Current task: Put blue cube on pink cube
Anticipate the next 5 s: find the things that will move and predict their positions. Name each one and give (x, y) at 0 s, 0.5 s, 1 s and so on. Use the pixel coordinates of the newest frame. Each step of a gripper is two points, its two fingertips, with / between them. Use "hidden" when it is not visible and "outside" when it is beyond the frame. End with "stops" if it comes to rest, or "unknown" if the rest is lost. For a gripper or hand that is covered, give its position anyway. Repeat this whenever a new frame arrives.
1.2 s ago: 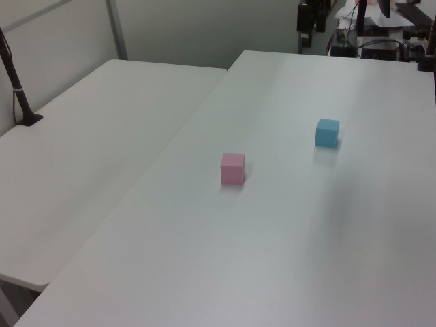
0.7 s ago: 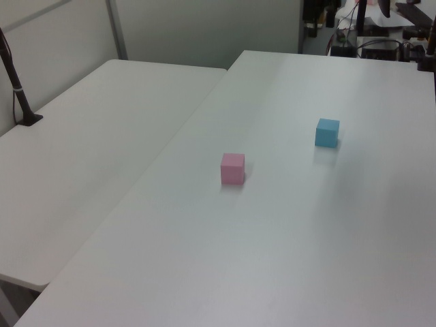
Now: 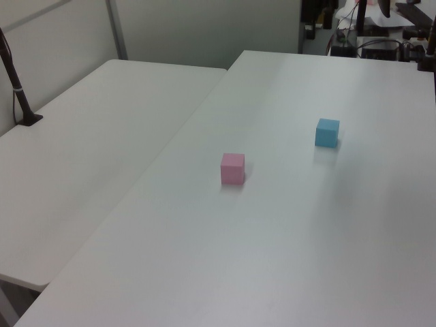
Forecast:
blue cube: (327, 133) (327, 133) (327, 133) (327, 133) (327, 133) (327, 133) (327, 133) (327, 133) (327, 133) (327, 133) (325, 116)
robot gripper: (310, 38)/(327, 28) (311, 39)/(328, 29) (313, 41)/(330, 30) (316, 44)/(330, 33) (317, 52)/(325, 40) (322, 65)/(323, 52) (328, 86)/(326, 72) (328, 107)/(328, 93) (331, 125)/(331, 110) (331, 138)/(331, 123) (329, 124)/(329, 111)

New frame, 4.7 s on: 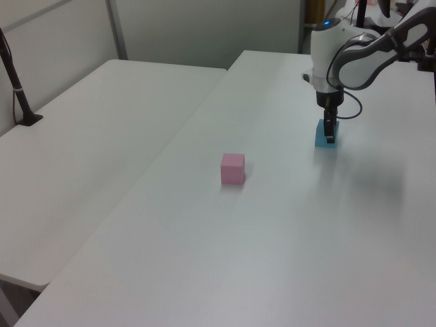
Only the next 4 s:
blue cube: (327, 134) (325, 108) (313, 89) (274, 107) (247, 123) (234, 144) (231, 147) (230, 152) (230, 153)
robot gripper: (330, 142)/(330, 127) (328, 115)/(328, 102) (316, 97)/(318, 85) (276, 114)/(280, 101) (249, 130)/(254, 116) (235, 152)/(242, 138) (232, 155)/(239, 141) (230, 157)/(241, 138) (236, 127)/(249, 110)

